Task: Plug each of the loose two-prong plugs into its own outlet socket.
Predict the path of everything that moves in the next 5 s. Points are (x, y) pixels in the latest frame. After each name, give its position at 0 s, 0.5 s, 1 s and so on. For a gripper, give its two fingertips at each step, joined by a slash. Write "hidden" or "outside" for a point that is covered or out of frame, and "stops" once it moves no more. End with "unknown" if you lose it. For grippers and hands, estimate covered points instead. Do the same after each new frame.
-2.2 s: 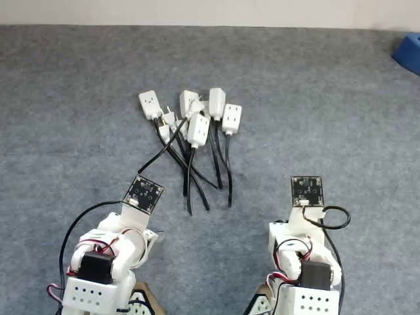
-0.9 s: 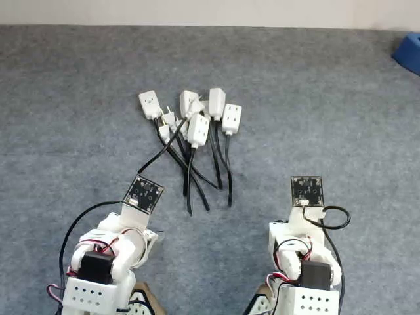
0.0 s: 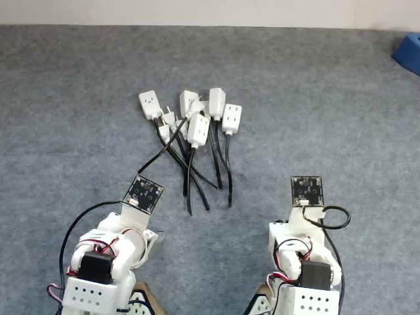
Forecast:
left gripper: (139, 218)/(144, 220) (139, 218)/(144, 220) (139, 218)/(144, 220) (134, 213)/(140, 216) (128, 208)/(134, 211) (115, 190)/(135, 198) (93, 173)/(127, 181) (83, 156)/(121, 163) (94, 140)/(116, 146) (120, 127)/(134, 133) (142, 120)/(155, 126)
right gripper: (297, 224)/(303, 224) (297, 224)/(303, 224) (296, 224)/(302, 224) (298, 219)/(304, 219) (302, 213)/(308, 213) (304, 211)/(309, 211) (309, 196)/(315, 195) (294, 182)/(300, 180) (255, 162)/(261, 161) (260, 164)/(266, 163) (272, 171)/(278, 170)

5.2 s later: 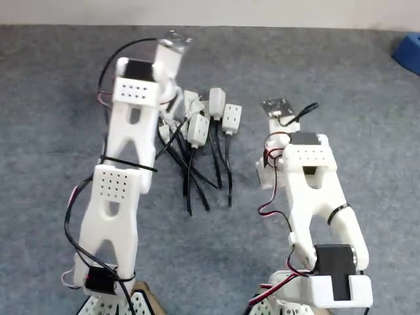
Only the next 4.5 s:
white outlet socket with black cord: (157, 123) (157, 123) (157, 123) (157, 123) (157, 123) (161, 121) (162, 119) hidden hidden (139, 96)
white outlet socket with black cord: (188, 117) (188, 117) (188, 117) (188, 117) (188, 117) hidden (190, 116) (187, 111) (182, 104) (175, 102)
white outlet socket with black cord: (219, 122) (219, 122) (219, 122) (219, 122) (219, 122) (220, 122) (220, 122) (216, 118) (209, 111) (205, 110)
white outlet socket with black cord: (230, 136) (230, 136) (230, 136) (230, 136) (230, 136) (230, 136) (231, 136) (219, 133) (201, 128) (186, 129)
white outlet socket with black cord: (195, 146) (195, 146) (195, 146) (195, 146) (195, 146) (202, 145) (207, 143) (195, 134) (177, 123) (149, 124)
white two-prong plug with black cord: (178, 130) (178, 130) (178, 130) (178, 130) (178, 130) hidden hidden hidden (182, 110) (162, 122)
white two-prong plug with black cord: (184, 147) (184, 147) (184, 147) (184, 147) (184, 147) (195, 142) (201, 139) hidden hidden (156, 125)
white two-prong plug with black cord: (182, 161) (182, 161) (182, 161) (182, 161) (182, 161) (191, 162) (197, 163) hidden hidden hidden
left gripper: (152, 117)/(165, 123) (154, 129)/(175, 140) (154, 139)/(188, 158) (154, 141)/(197, 153) (153, 147)/(196, 154) (176, 153)/(216, 165) (193, 158)/(232, 173) (177, 150)/(211, 165) (150, 136)/(176, 147) (115, 135)/(133, 148)
right gripper: (277, 174)/(283, 173) (298, 175)/(304, 175) (302, 188)/(308, 189) (301, 200)/(307, 200) (301, 203)/(307, 203) (301, 203)/(307, 203) (301, 204)/(307, 204) (300, 204)/(306, 204) (298, 204)/(304, 203) (295, 203)/(301, 203)

